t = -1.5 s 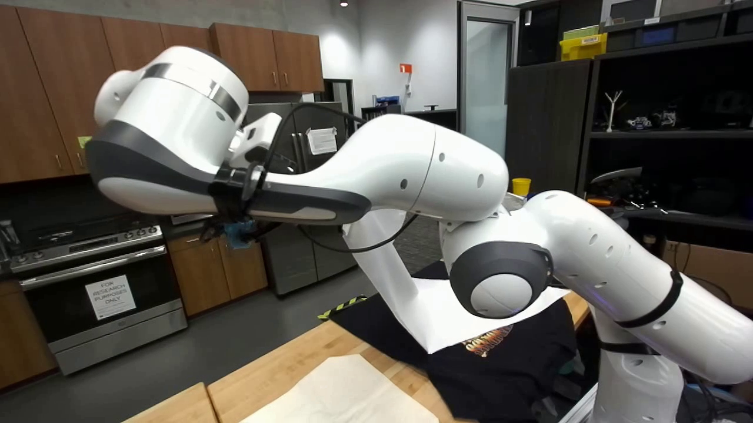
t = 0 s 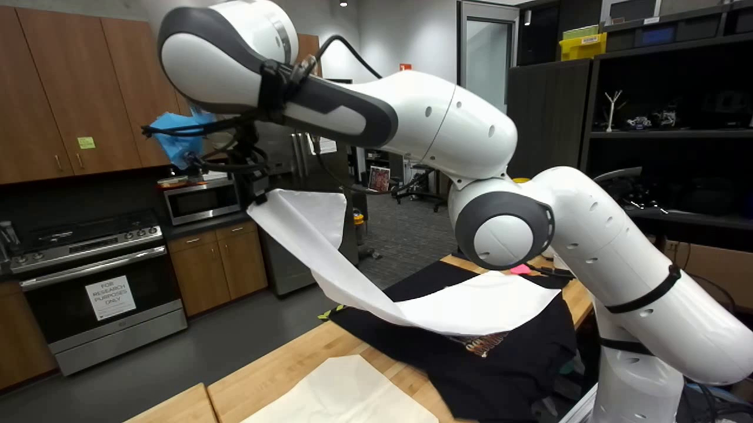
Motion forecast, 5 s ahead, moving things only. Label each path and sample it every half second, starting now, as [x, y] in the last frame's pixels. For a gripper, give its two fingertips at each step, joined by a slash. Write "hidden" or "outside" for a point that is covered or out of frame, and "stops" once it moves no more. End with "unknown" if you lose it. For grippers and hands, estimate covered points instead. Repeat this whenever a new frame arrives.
white cloth: [386, 276] [389, 300] [392, 324] [392, 343] [386, 350] [381, 352] [379, 353] [376, 354] [369, 359] stops
gripper: [264, 203]/[263, 202] [238, 227]/[237, 226] [254, 275]/[252, 275] [256, 331]/[254, 331] [245, 362]/[243, 363] [239, 363]/[237, 365] [236, 361]/[235, 363] [224, 364]/[222, 366] [208, 361]/[191, 378] [227, 335]/[200, 374] [265, 286]/[249, 323]

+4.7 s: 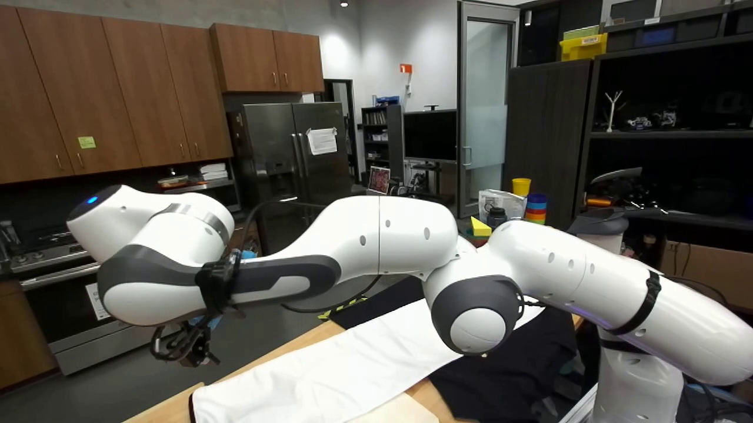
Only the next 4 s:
gripper: [242, 319]/[219, 360] [273, 276]/[255, 311] [304, 244]/[281, 270] [344, 225]/[325, 253] [328, 247]/[308, 284] [289, 266]/[263, 306] [265, 289]/[236, 326] stops

